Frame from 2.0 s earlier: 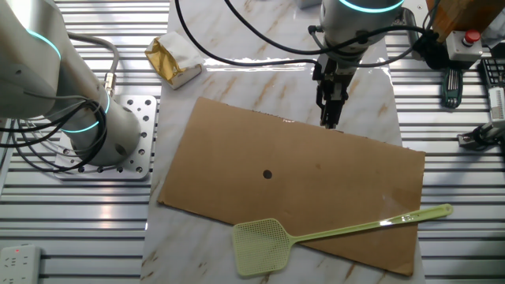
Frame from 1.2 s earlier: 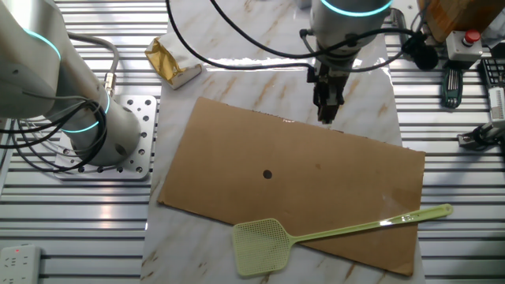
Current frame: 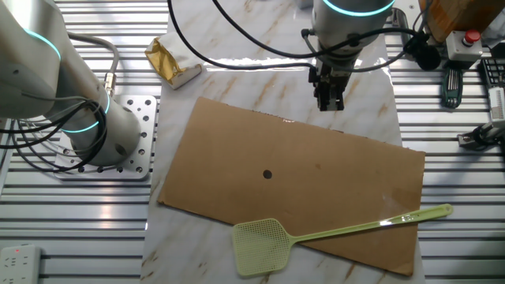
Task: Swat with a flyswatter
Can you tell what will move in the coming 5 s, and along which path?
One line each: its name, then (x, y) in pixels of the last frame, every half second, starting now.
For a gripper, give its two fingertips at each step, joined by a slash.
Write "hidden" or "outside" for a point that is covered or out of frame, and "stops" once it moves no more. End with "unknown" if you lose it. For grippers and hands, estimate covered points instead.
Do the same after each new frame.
gripper: (322, 104)/(322, 104) (322, 105)/(322, 105) (322, 105)/(322, 105) (322, 105)/(322, 105) (321, 105)/(321, 105) (320, 105)/(320, 105) (321, 105)/(321, 105) (321, 109)/(321, 109) (331, 152)/(331, 152) (365, 185)/(365, 185) (380, 198)/(380, 198)

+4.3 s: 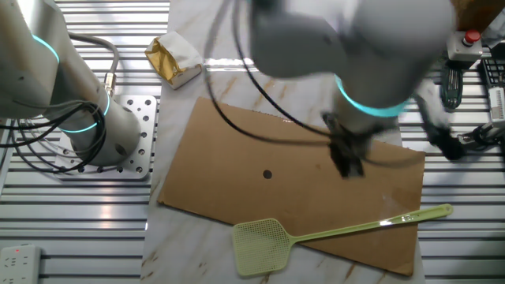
gripper: (343, 167)/(343, 167) (378, 192)/(378, 192) (381, 198)/(381, 198) (382, 203)/(382, 203) (381, 204)/(381, 204) (381, 203)/(381, 203) (381, 204)/(381, 204) (383, 205)/(383, 205) (384, 211)/(384, 211) (397, 214)/(397, 214) (399, 218)/(399, 218)

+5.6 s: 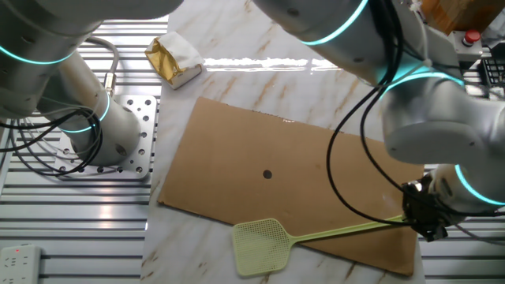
gripper: (405, 221)/(405, 221) (412, 219)/(412, 219) (412, 219)/(412, 219) (412, 220)/(412, 220) (412, 219)/(412, 219) (411, 218)/(411, 218) (409, 218)/(409, 218) (410, 218)/(410, 218) (407, 210)/(413, 226) stops

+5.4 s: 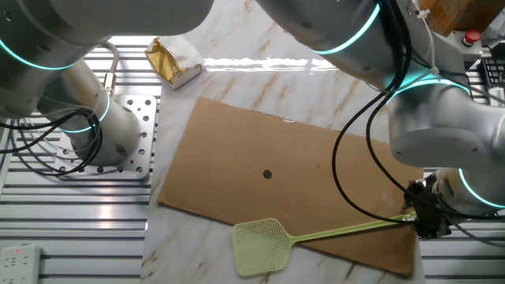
green flyswatter: (324, 235) (324, 235) (324, 235) (324, 234) (324, 231) (324, 228) (326, 225) (329, 222) (331, 220) (333, 215) (334, 204)
gripper: (407, 209)/(413, 226) (407, 210)/(413, 226) (407, 209)/(413, 226) (408, 213)/(411, 221) (408, 213)/(411, 221) (410, 210)/(412, 217) (413, 206)/(416, 214) (414, 205)/(416, 213) (416, 203)/(418, 210) (418, 199)/(421, 207) (423, 193)/(425, 201)

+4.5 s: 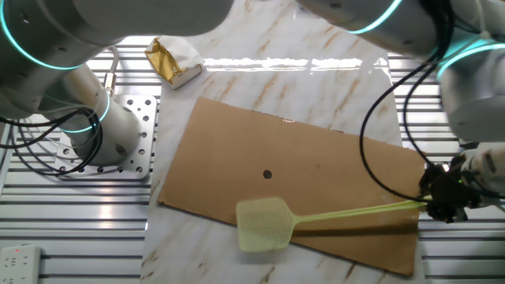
green flyswatter: (333, 215) (334, 204) (334, 192) (331, 183) (329, 176) (327, 171) (322, 170) (321, 172) stops
gripper: (418, 199)/(421, 207) (423, 193)/(425, 201) (419, 185)/(421, 193) (417, 176)/(419, 184) (413, 170)/(414, 177) (411, 166)/(412, 173) (404, 166)/(406, 174) stops

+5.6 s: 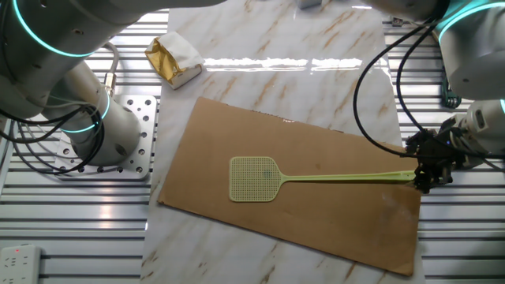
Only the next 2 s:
gripper: (403, 162)/(407, 179) (402, 159)/(406, 183) (383, 163)/(386, 188) stops

